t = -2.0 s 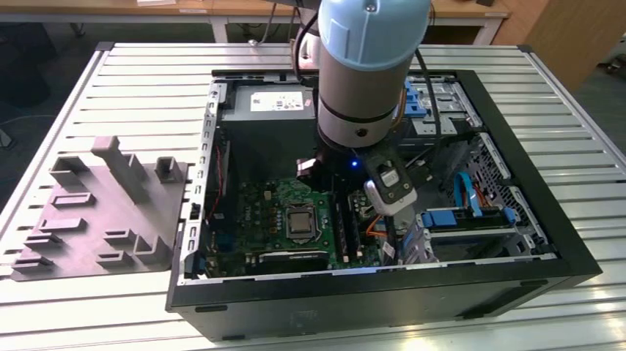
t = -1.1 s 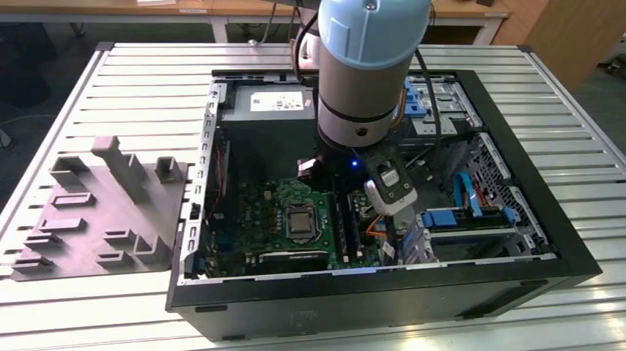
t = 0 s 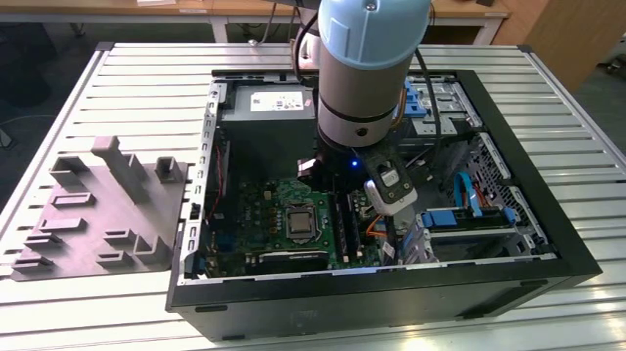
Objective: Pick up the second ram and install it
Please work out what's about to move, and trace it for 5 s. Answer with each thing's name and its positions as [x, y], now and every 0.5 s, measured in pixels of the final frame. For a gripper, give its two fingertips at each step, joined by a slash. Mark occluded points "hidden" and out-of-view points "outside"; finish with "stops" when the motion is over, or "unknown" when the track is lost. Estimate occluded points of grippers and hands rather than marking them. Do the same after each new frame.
gripper: [343, 202]/[343, 202] [343, 202]/[343, 202] [342, 200]/[342, 200] [341, 195]/[341, 195] [341, 190]/[341, 190] [340, 185]/[340, 185] stops

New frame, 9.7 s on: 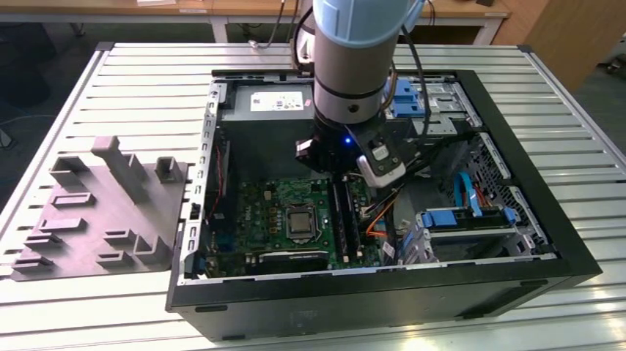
gripper: [339, 184]/[339, 184] [339, 188]/[339, 188] [341, 195]/[341, 195] [342, 201]/[341, 201] [343, 208]/[343, 208] [344, 215]/[344, 215] [345, 221]/[345, 221] [345, 223]/[345, 223] [346, 227]/[346, 227] stops

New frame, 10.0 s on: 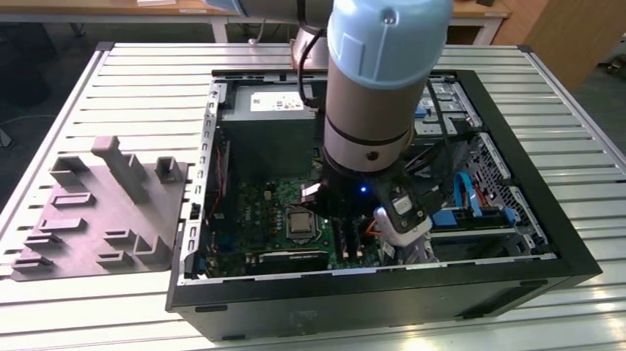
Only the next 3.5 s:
gripper: [348, 229]/[348, 229] [349, 226]/[349, 226] [349, 225]/[349, 225] [347, 217]/[347, 217] [346, 208]/[346, 208] [345, 204]/[345, 204] stops

